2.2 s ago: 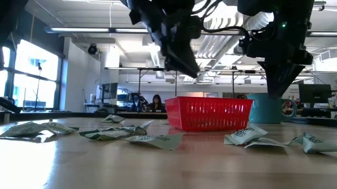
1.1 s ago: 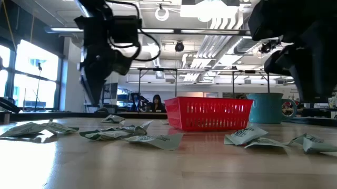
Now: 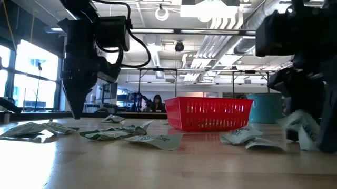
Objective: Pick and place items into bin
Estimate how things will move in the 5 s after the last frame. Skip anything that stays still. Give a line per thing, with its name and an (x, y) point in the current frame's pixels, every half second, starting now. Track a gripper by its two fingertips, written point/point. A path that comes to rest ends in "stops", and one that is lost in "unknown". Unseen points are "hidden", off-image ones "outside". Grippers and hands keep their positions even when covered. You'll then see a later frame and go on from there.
pale green tea packet: (302, 129) (270, 102) hidden hidden hidden hidden hidden hidden hidden hidden hidden
robot's left gripper: (78, 118)/(79, 117) (79, 118)/(80, 117) (79, 118)/(79, 117) (92, 102)/(94, 100) (113, 103)/(118, 102) (112, 103)/(116, 101) (116, 112)/(114, 115) (113, 116)/(112, 116) (123, 102)/(123, 102) (120, 107)/(123, 108) (115, 120)/(116, 123)
robot's right gripper: (328, 162)/(296, 150) (274, 124)/(274, 124) (211, 67)/(212, 68) (202, 78)/(212, 86) (239, 56)/(250, 61) (240, 58)/(250, 62) (239, 58)/(250, 62) (241, 59)/(252, 63) (242, 59)/(253, 63) (242, 59)/(253, 63) (244, 59)/(256, 64)

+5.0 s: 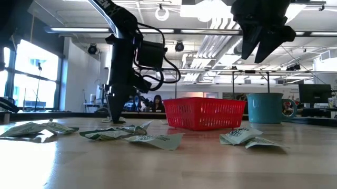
pale green tea packet: (116, 120) (115, 117) (175, 88) hidden hidden hidden hidden hidden hidden hidden hidden
pale green tea packet: (241, 135) (241, 135) (241, 135) (241, 135) (241, 135) (256, 137) (275, 139) (286, 140) (286, 140) (292, 139) (306, 136)
pale green tea packet: (265, 143) (265, 143) (265, 143) (265, 143) (265, 143) (280, 146) (300, 149) (312, 151) stops
robot's left gripper: (115, 120)/(116, 123) (114, 119)/(114, 119) (182, 83)/(182, 82) (174, 92)/(175, 88) (127, 109)/(123, 107) (83, 112)/(78, 110) (73, 114)/(69, 112) (77, 113)/(73, 111) (72, 117)/(66, 115) stops
robot's right gripper: (244, 59)/(256, 64) (244, 59)/(257, 64) (262, 59)/(274, 65) (279, 45)/(289, 57) (273, 112)/(270, 123) (236, 118)/(235, 127) (260, 149)/(260, 149) (199, 61)/(200, 61) (265, 89)/(254, 93) (280, 140)/(276, 136) (295, 145)/(295, 144)

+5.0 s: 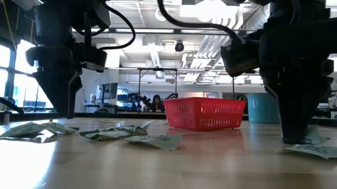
pale green tea packet: (312, 151) (312, 151) (312, 151) (312, 151) (312, 151) (317, 154) (263, 127) hidden hidden hidden hidden
pale green tea packet: (59, 128) (59, 128) (59, 128) (59, 128) (60, 129) (59, 129) (58, 129) (58, 129) (58, 129) (65, 125) (95, 108)
robot's left gripper: (71, 118)/(65, 116) (69, 118)/(60, 117) (42, 121)/(31, 114) (44, 131)/(36, 123) (46, 125)/(45, 110) (35, 126)/(36, 111) (35, 126)/(35, 111) (41, 126)/(39, 116) (54, 125)/(55, 116) (40, 133)/(45, 122) (60, 129)/(63, 132)
robot's right gripper: (295, 145)/(295, 144) (194, 64)/(195, 64) (188, 81)/(200, 85) (224, 78)/(234, 79) (333, 78)/(277, 82) outside/(295, 143) (300, 165)/(298, 164) (207, 73)/(207, 73) (202, 84)/(205, 87) (229, 78)/(223, 77) (227, 72)/(226, 68)

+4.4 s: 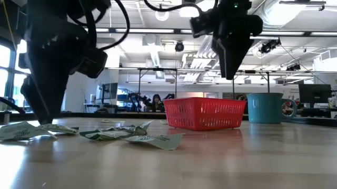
red plastic basket: (204, 113) (204, 113) (204, 113) (204, 113) (204, 113) (204, 113) (198, 110) (195, 113) stops
pale green tea packet: (58, 129) (89, 112) (119, 95) hidden hidden hidden hidden hidden hidden hidden hidden
robot's left gripper: (44, 128)/(51, 114) (48, 134)/(51, 137) (92, 115)/(93, 115) (191, 60)/(192, 59) (201, 90)/(212, 81) (184, 100)/(192, 95) (177, 114)/(183, 110) (195, 111)/(202, 108) (205, 100)/(212, 93) (172, 56)/(177, 49) (140, 54)/(143, 43)
robot's right gripper: (230, 79)/(225, 78) (225, 76)/(224, 72) (243, 34)/(248, 35) (267, 13)/(274, 19) (266, 13)/(273, 18) (264, 13)/(270, 18) (261, 13)/(268, 18) (260, 12)/(268, 18) (259, 15)/(266, 19) (255, 21)/(262, 25) (246, 58)/(252, 69)

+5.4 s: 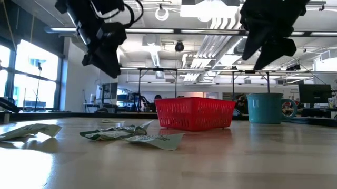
robot's left gripper: (117, 78)/(120, 74) (109, 109)/(111, 109) (110, 123)/(112, 124) (120, 116)/(121, 116) (179, 77)/(180, 75) (184, 88)/(190, 85) (144, 66)/(151, 59) (116, 42)/(122, 36) (96, 40)/(103, 36) (102, 41)/(110, 37) (104, 41)/(111, 38)
robot's right gripper: (245, 60)/(255, 71) (238, 58)/(250, 69) (236, 57)/(250, 69) (237, 58)/(251, 69) (244, 60)/(256, 71) (249, 61)/(258, 71) (233, 70)/(241, 77) (210, 95)/(216, 95) (214, 116)/(215, 114) (212, 116)/(207, 114) (215, 124)/(210, 122)

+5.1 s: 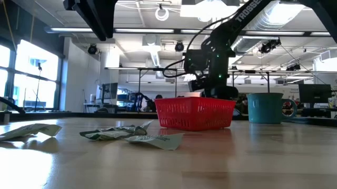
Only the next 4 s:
robot's left gripper: (104, 41)/(111, 38) (104, 41)/(111, 38) (105, 41)/(111, 38) (108, 40)/(114, 38) (107, 41)/(113, 38) (107, 41)/(113, 38) (107, 40)/(114, 37) (121, 80)/(122, 76) (47, 92)/(33, 88)
robot's right gripper: (215, 124)/(210, 122) (210, 123)/(210, 122) (198, 83)/(198, 83) (191, 97)/(191, 98) (197, 114)/(196, 116) (192, 94)/(190, 99) (200, 86)/(203, 87) (214, 83)/(214, 85) (233, 85)/(231, 86)

